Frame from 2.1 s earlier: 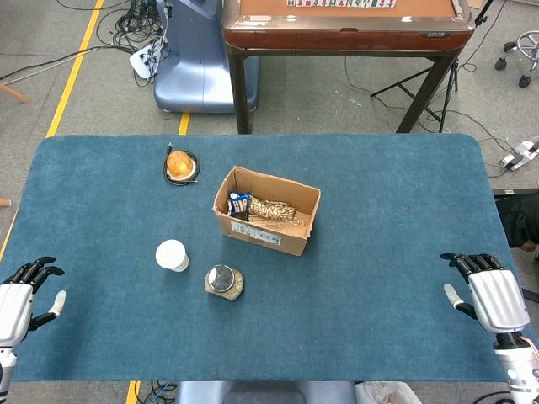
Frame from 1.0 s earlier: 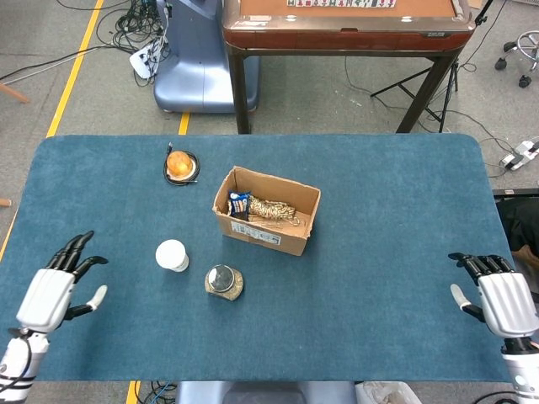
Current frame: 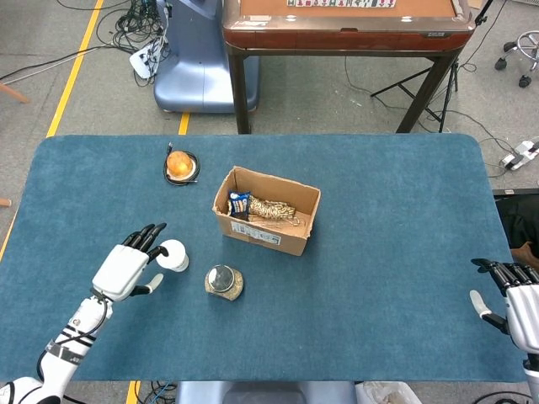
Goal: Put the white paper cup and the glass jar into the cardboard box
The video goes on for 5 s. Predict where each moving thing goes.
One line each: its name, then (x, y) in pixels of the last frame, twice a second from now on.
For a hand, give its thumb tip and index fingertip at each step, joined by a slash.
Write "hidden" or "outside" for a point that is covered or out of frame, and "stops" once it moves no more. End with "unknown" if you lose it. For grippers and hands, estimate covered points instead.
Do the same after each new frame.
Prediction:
white paper cup: (173, 256) (173, 256) (173, 256) (172, 256) (171, 258) (164, 259) (157, 255) (165, 232) (191, 212) (236, 212) (252, 207)
left hand: (161, 275)/(167, 254) (165, 280)/(171, 255) (166, 278)/(170, 256) (165, 277)/(166, 261) (163, 273)/(160, 268) (157, 271)/(153, 267) (150, 267)/(145, 263) (157, 247)/(151, 242) (184, 228)/(178, 222) (231, 225)/(229, 217) (243, 221)/(248, 202)
right hand: (472, 292)/(472, 261) (475, 292)/(475, 261) (475, 292)/(475, 261) (474, 292)/(474, 261) (476, 292)/(476, 261) (475, 292)/(475, 261) (476, 293)/(476, 262) (475, 293)/(475, 262) (476, 292)/(476, 262) (479, 292)/(480, 260) (482, 289)/(483, 258)

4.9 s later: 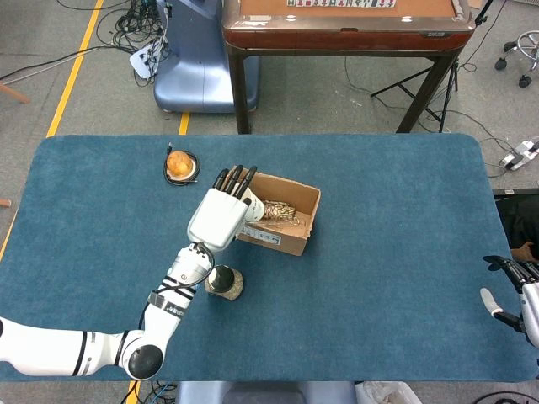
white paper cup: (249, 206) (262, 210) (259, 215) stops
left hand: (243, 219)/(245, 207) (239, 231)/(258, 180) (211, 253)/(232, 201) (198, 285)/(228, 240) (191, 307)/(220, 267) (197, 310)/(223, 270) (205, 308)/(233, 267) (213, 304)/(240, 264) (219, 301)/(242, 265) (221, 298)/(240, 267) (221, 297)/(240, 268)
right hand: (483, 290)/(483, 258) (480, 288)/(481, 257) (481, 286)/(482, 255) (495, 284)/(499, 252) (512, 286)/(516, 254) (533, 290)/(535, 257) outside outside outside outside outside

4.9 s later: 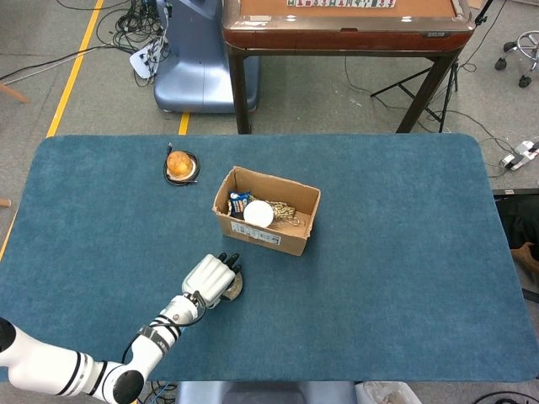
glass jar with dark lid: (223, 283) (222, 283) (217, 284) (200, 270) (190, 246) (221, 222) (246, 208) (258, 205) (262, 210) stops
left hand: (221, 297)/(240, 268) (221, 298)/(238, 268) (216, 300)/(233, 268) (198, 288)/(213, 252) (188, 265)/(199, 226) (217, 243)/(228, 201) (243, 228)/(255, 188) (254, 226)/(269, 185) (256, 226)/(276, 178) (233, 233)/(256, 180) (188, 249)/(206, 193)
right hand: outside outside outside outside (536, 291)/(537, 259) (528, 291)/(537, 259) (524, 290)/(537, 258) (520, 291)/(532, 258) (516, 291)/(525, 258) (514, 291)/(520, 258) (513, 290)/(520, 258)

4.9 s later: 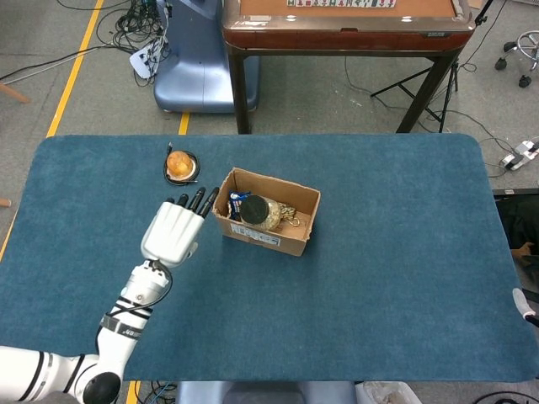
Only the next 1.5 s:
left hand: (197, 244)/(217, 189) (150, 269)/(160, 211) (105, 294)/(103, 237) (76, 305)/(67, 255)
right hand: (515, 290)/(522, 258) (505, 290)/(511, 258) (492, 287)/(496, 255) (488, 283)/(491, 251)

